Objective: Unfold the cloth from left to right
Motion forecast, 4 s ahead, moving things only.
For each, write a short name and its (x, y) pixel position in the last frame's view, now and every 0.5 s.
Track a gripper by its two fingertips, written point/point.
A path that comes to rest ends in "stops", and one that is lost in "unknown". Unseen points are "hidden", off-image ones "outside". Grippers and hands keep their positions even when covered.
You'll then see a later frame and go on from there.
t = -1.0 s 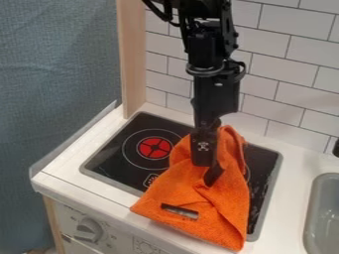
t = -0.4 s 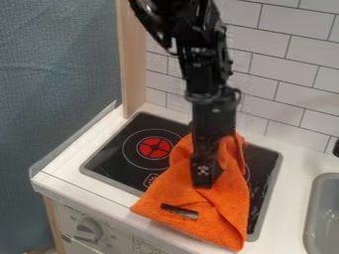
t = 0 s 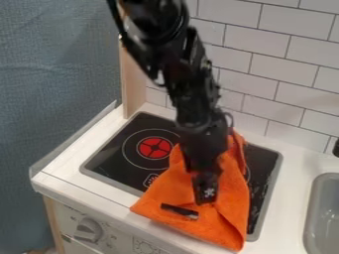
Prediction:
orange cloth: (198, 192) (200, 191) (201, 190) (203, 189) (204, 190) (207, 189) (213, 188) (222, 191) (223, 191)
black robot gripper: (206, 204)/(204, 183) (216, 197)/(212, 181) (226, 190)/(220, 179) (235, 183)/(227, 178) (236, 181)/(228, 178) (245, 175)/(238, 175) (277, 161)/(271, 162) (296, 181)/(289, 179) (301, 195)/(281, 181)

